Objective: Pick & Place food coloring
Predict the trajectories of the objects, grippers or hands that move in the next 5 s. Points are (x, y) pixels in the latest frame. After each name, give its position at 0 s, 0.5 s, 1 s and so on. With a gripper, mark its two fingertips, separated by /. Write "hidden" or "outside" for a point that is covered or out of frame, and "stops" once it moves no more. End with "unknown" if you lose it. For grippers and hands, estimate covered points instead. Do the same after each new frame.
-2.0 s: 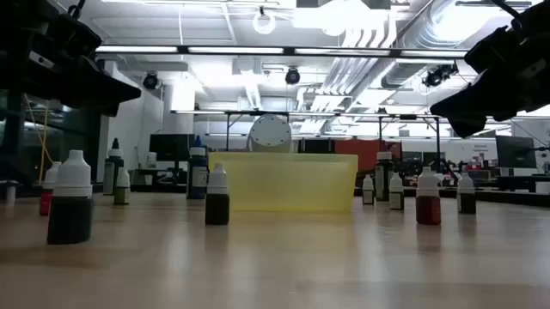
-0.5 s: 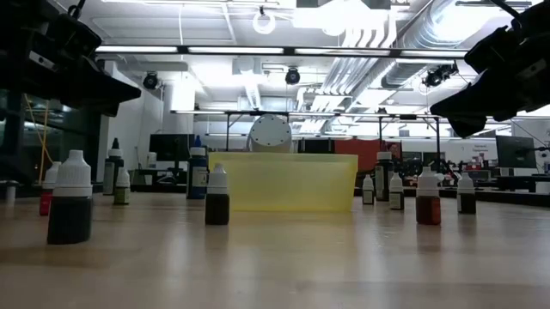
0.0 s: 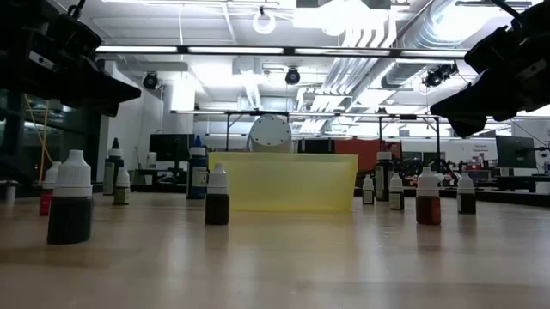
robot's left gripper: (136, 96)/(136, 96) (136, 96)/(136, 96) (136, 96)/(136, 96) (138, 96)/(138, 96) (138, 72)/(138, 72) (143, 46)/(143, 46) (148, 14)/(148, 14) (140, 46)/(147, 44) (133, 81)/(149, 80) (106, 108)/(130, 112) (100, 140)/(127, 145)

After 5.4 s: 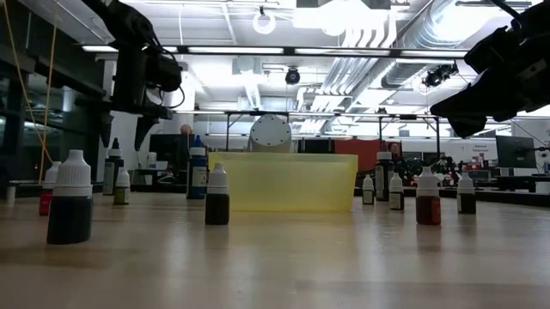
dark bottle with black nozzle: (113, 168) (113, 168) (113, 168) (114, 168) (114, 168) (115, 168) (133, 146) (163, 111) (195, 83) (232, 80) (257, 94)
robot's left gripper: (106, 143)/(134, 147) (96, 155)/(127, 159) (105, 159)/(136, 161) (99, 151)/(129, 155) (104, 152)/(126, 155) (110, 153)/(121, 154) (116, 145)/(128, 145) (148, 107)/(158, 105) (193, 68)/(201, 65) (233, 60)/(239, 55) (266, 92)/(273, 88)

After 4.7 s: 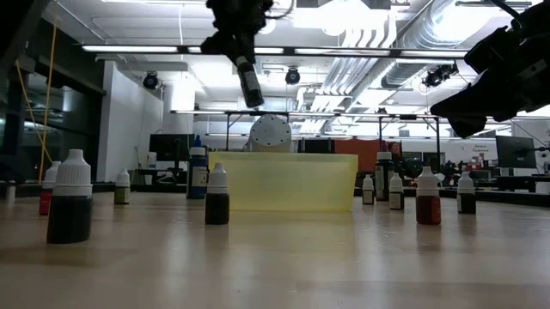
dark bottle with black nozzle: (247, 79) (263, 103) (278, 128) (294, 152) (302, 165) (303, 168) stops
robot's left gripper: (245, 70)/(251, 65) (274, 108)/(281, 105) (294, 129)/(300, 128) (295, 139)/(299, 140) (305, 149)/(309, 149) (308, 148)/(310, 148) (306, 156)/(307, 157) (305, 156)/(306, 158) (301, 157)/(303, 161) (302, 129)/(306, 131) (266, 87)/(278, 86)

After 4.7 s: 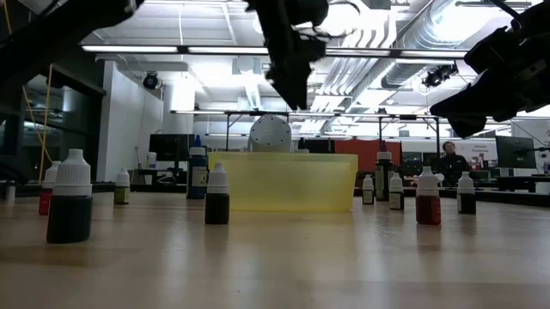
blue food coloring bottle: (198, 169) (198, 169) (198, 169) (198, 169) (198, 169) (198, 169) (198, 169) (198, 169) (197, 169) (196, 169) (203, 140)
robot's left gripper: (293, 107)/(301, 107) (246, 80)/(258, 78) (236, 64)/(248, 57) (194, 55)/(205, 48) (170, 79)/(179, 74) (179, 121)/(184, 117) (196, 133)/(196, 130) (195, 151)/(194, 151) (199, 156)/(200, 156) (196, 156)/(197, 156) (190, 141)/(190, 139)

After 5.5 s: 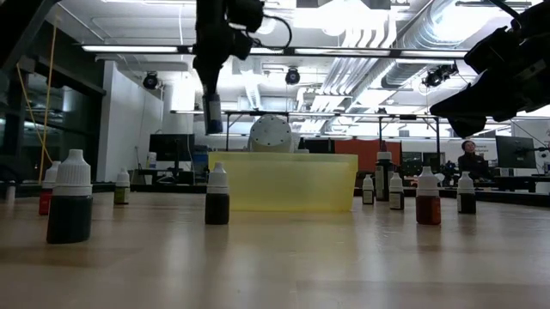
blue food coloring bottle: (211, 104) (227, 117) (243, 130) (246, 155) (247, 167) stops
robot's left gripper: (210, 93)/(211, 91) (223, 84)/(225, 82) (240, 117)/(242, 116) (246, 144)/(249, 144) (243, 148)/(246, 149) (245, 151)/(249, 151) (245, 151)/(249, 151) (267, 111)/(271, 110) (298, 86)/(302, 83) (290, 75)/(289, 69) (226, 66)/(221, 56)

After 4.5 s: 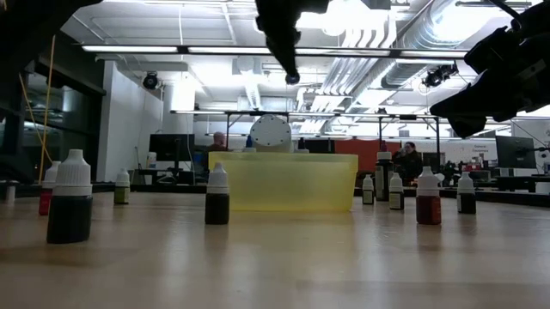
small bottle with green label: (122, 187) (122, 187) (122, 187) (122, 187) (122, 187) (122, 187) (122, 187) (123, 182) (152, 148) (187, 133) (215, 143)
robot's left gripper: (290, 75)/(289, 69) (226, 66)/(221, 56) (160, 113)/(153, 107) (127, 162)/(119, 163) (136, 173)/(126, 177) (132, 180)/(123, 184) (128, 181)/(123, 183) (122, 181)/(120, 181) (151, 142)/(149, 141) (183, 110)/(181, 109) (226, 123)/(224, 122)

